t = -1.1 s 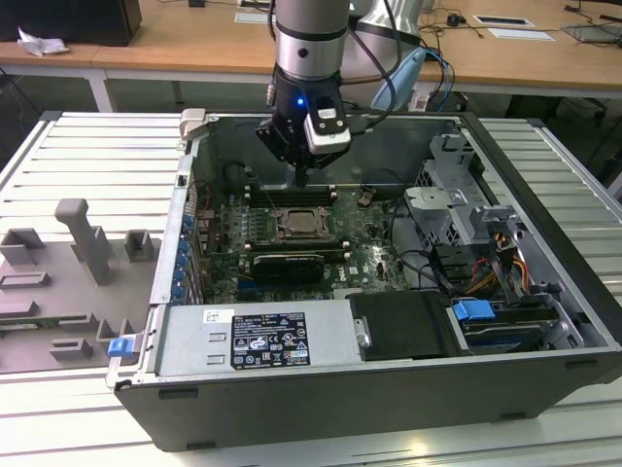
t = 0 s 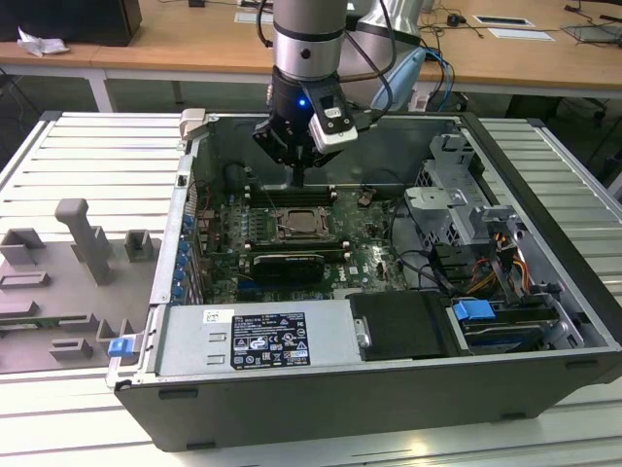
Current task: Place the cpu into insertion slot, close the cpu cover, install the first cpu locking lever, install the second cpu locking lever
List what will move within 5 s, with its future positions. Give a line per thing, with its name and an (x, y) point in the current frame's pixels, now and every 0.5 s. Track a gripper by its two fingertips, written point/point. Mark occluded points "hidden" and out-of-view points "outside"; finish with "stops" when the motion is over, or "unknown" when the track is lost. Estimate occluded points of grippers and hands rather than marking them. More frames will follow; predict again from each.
first metal cpu locking lever: (268, 195) (268, 195) (268, 195) (268, 195) (268, 195) (268, 195) (268, 195) (268, 195) (277, 196) (291, 198) (296, 200)
gripper: (298, 189)/(297, 189) (292, 189)/(292, 189) (288, 190)/(287, 190) (287, 192)/(286, 192) (275, 193)/(274, 193) (256, 196)/(256, 196) (252, 197)/(251, 197) (251, 193)/(251, 193) (263, 189)/(262, 189) (289, 189)/(288, 189) (290, 190)/(290, 190)

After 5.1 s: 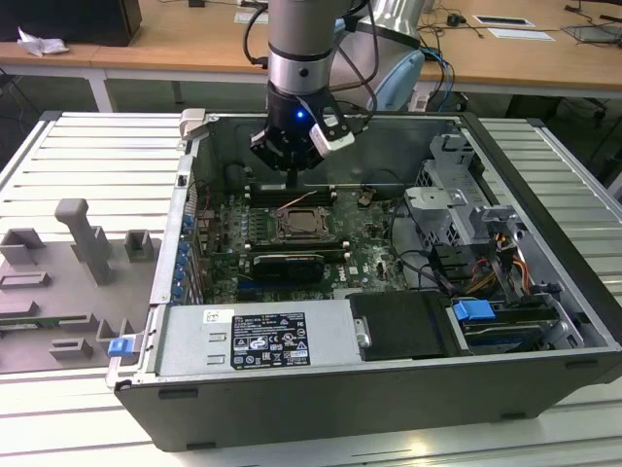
gripper: (290, 191)/(290, 191) (294, 193)/(294, 193) (297, 197)/(297, 197) (300, 199)/(300, 199) (305, 201)/(305, 201) (307, 203)/(307, 203) (308, 204)/(308, 204) (309, 206)/(309, 206) stops

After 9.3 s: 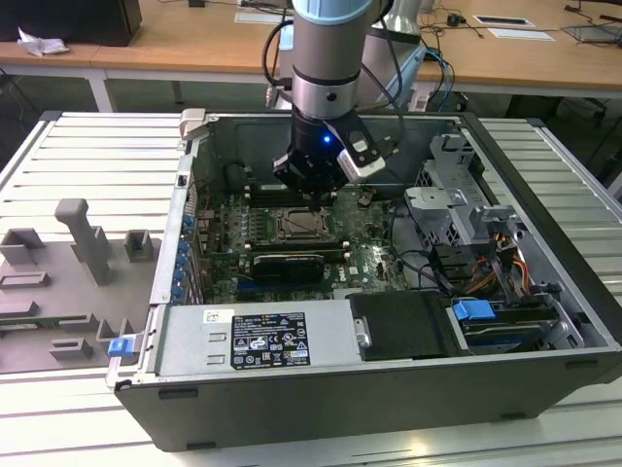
gripper: (314, 214)/(314, 214) (315, 222)/(315, 222) (314, 229)/(314, 229) (306, 233)/(306, 233) (296, 236)/(295, 237) (293, 241)/(292, 241) (289, 241)/(289, 241) (284, 241)/(284, 241) (281, 243)/(281, 243) stops

